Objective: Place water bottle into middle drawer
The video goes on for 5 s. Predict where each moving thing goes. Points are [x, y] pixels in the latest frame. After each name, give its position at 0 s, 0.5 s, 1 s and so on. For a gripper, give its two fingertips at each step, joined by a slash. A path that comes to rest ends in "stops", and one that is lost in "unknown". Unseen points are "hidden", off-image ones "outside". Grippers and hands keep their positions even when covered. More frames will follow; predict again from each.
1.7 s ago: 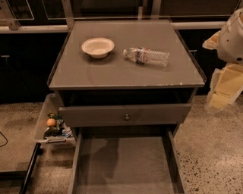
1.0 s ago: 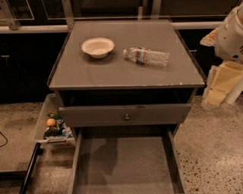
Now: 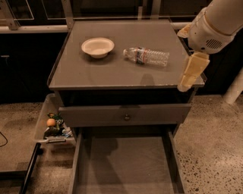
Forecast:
robot gripper with yellow fingers: [181, 89]/[178, 34] [179, 83]/[175, 30] [175, 78]/[173, 27] [169, 74]/[171, 26] [162, 69]/[166, 25] [157, 69]/[163, 32] [152, 70]/[159, 36] [149, 72]/[155, 40] [146, 71]/[151, 45] [145, 65]/[148, 50] [145, 63]/[148, 50]

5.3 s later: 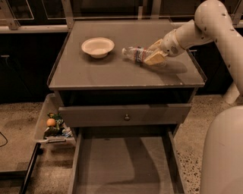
clear plastic water bottle: [145, 56] [144, 59] [144, 63] [150, 76] [156, 89] [161, 102] [165, 114] [155, 128] [150, 139] [149, 146] [150, 149]
robot gripper with yellow fingers: [145, 62]/[148, 49] [144, 65]/[147, 51] [145, 69]/[147, 54] [152, 83]/[154, 67] [159, 98]/[161, 80] [165, 112]/[166, 93] [168, 125]/[170, 106] [158, 138]/[161, 121] [153, 147]/[156, 132] [151, 154]/[154, 139] [153, 157]/[155, 143]

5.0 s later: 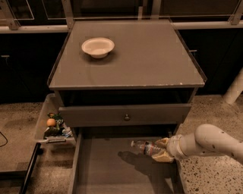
clear plastic water bottle: [150, 149] [147, 150] [144, 151] [139, 152] [136, 155] [135, 156] [135, 156] [135, 159] [135, 162] stops
robot gripper with yellow fingers: [153, 157]/[155, 143] [149, 158]/[152, 144] [145, 159]/[148, 146] [140, 160]/[143, 147] [137, 162]/[140, 149] [136, 164]/[139, 151] [136, 164]/[139, 151] [137, 171]/[142, 146] [139, 178]/[145, 142] [144, 178]/[149, 141] [148, 178]/[153, 139]

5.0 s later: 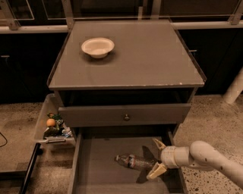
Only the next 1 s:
robot gripper with yellow fingers: [148, 178]/[153, 139] [158, 177]/[161, 135] [167, 176]/[169, 129]

